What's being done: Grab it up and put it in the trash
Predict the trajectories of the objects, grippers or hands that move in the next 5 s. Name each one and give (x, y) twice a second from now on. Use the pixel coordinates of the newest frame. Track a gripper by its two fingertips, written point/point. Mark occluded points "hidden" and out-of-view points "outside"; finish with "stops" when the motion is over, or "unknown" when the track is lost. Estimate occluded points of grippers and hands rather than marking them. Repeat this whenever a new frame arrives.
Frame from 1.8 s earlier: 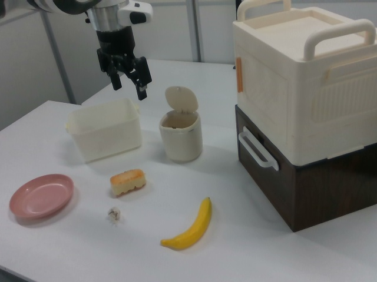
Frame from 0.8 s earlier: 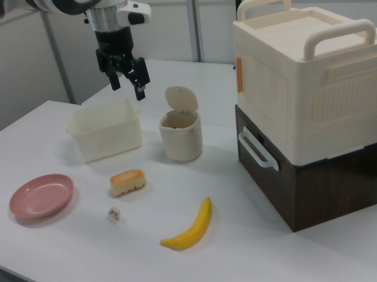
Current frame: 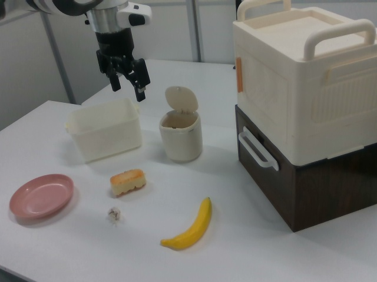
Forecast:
gripper: (141, 99)/(118, 90) (141, 100)/(118, 91) (141, 100)/(118, 91) (140, 101)/(117, 92) (140, 102)/(117, 94) (139, 108)/(116, 99) (131, 128)/(105, 121) (127, 148)/(100, 145) (121, 178)/(95, 179) (119, 194)/(93, 197) (124, 200)/(98, 204)

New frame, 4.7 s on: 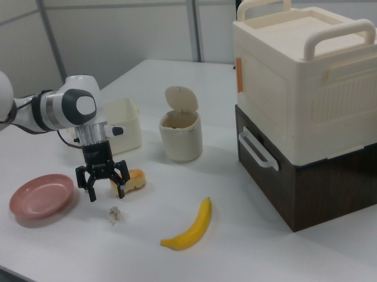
crumpled paper ball: (114, 214) (114, 214) (114, 214) (115, 214) (118, 213) (122, 206) (128, 195) (134, 177) (143, 147) (153, 125) (164, 120)
gripper: (121, 197)/(95, 201) (123, 207)/(103, 209) (123, 216)/(108, 218) (126, 217)/(105, 220) (122, 222)/(111, 224) (118, 221)/(118, 221) (124, 207)/(123, 207) (130, 189)/(130, 189) (138, 150)/(138, 150) (151, 131)/(151, 131) (163, 118)/(163, 118)

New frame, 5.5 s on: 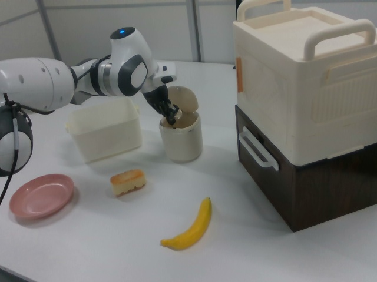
gripper: (173, 123)/(173, 123) (181, 125)/(171, 121) (185, 114)/(169, 105) (173, 101)/(156, 93) (150, 86)/(129, 78) (136, 94)/(115, 86) (149, 108)/(128, 99) (150, 108)/(126, 102) (148, 108)/(123, 101) (144, 108)/(119, 100) (141, 109)/(119, 99)

